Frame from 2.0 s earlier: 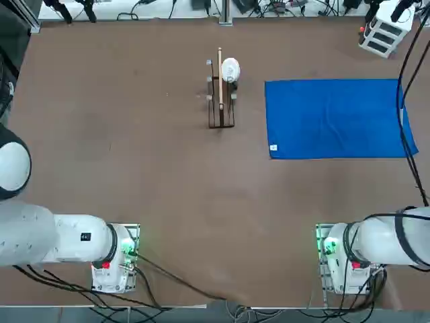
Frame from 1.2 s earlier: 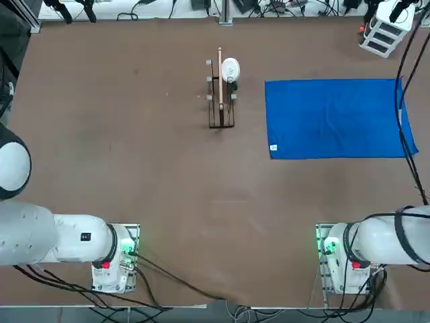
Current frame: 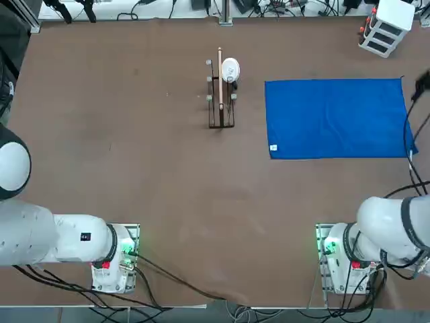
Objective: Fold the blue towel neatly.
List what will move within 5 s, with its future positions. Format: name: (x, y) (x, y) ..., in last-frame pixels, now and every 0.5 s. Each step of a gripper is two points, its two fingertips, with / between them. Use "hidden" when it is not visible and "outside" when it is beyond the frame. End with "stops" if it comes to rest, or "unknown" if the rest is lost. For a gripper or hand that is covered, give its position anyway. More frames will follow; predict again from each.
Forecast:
blue towel: (338, 119) (338, 119) (338, 119) (338, 119) (338, 119) (338, 119) (336, 119) (333, 118) (330, 118) (323, 118) (318, 118)
right gripper: (413, 100)/(429, 110) (411, 122)/(427, 135) (406, 131)/(423, 145) (406, 141)/(423, 154) (405, 145)/(419, 156) (407, 150)/(414, 155) (404, 144)/(406, 146) (395, 127)/(397, 129) (385, 110)/(387, 112) (363, 101)/(366, 103) (340, 103)/(342, 104)

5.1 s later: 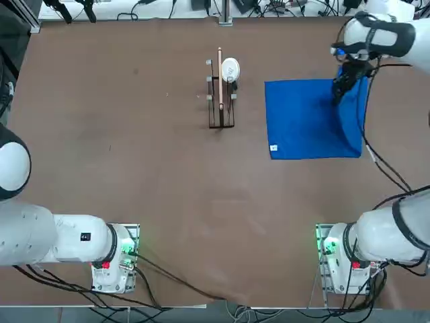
blue towel: (316, 118) (312, 119) (309, 119) (307, 119) (306, 119) (304, 119) (303, 119) stops
right gripper: (334, 104)/(337, 105) (316, 110)/(318, 112) (300, 121)/(303, 122) (292, 130)/(295, 131) (284, 135)/(287, 136) (279, 140)/(282, 140) (275, 144)/(277, 144) (270, 148)/(273, 149) (268, 150)/(271, 151) (267, 153)/(270, 154) (267, 156)/(270, 155)

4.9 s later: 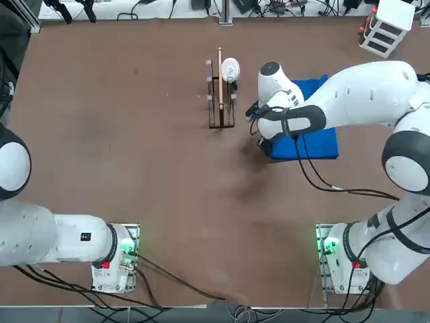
right gripper: (267, 155)/(269, 156) (266, 158)/(273, 153) (268, 138)/(277, 135) (271, 118)/(282, 118) (273, 98)/(286, 100) (279, 94)/(292, 97) (282, 96)/(294, 100) stops

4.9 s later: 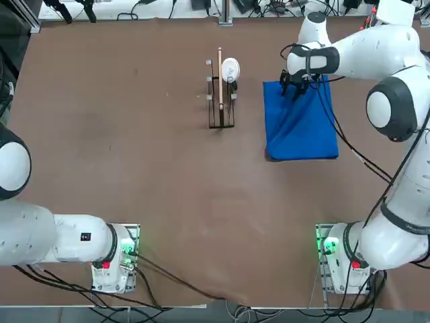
right gripper: (283, 96)/(294, 101) (285, 96)/(294, 100) (287, 97)/(293, 100) (288, 98)/(292, 100) (289, 98)/(292, 100) (288, 94)/(291, 96) (281, 89)/(283, 90) (271, 84)/(274, 85) (267, 82)/(269, 83) (264, 80)/(267, 81) (259, 80)/(268, 81)

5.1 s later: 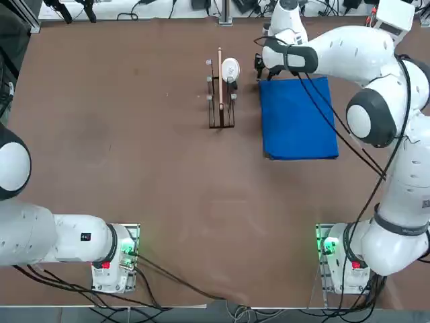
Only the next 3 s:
right gripper: (258, 80)/(268, 81) (264, 66)/(280, 67) (289, 47)/(307, 47) (324, 34)/(344, 31) (354, 23)/(376, 19) (370, 11)/(395, 8) (377, 9)/(402, 5)

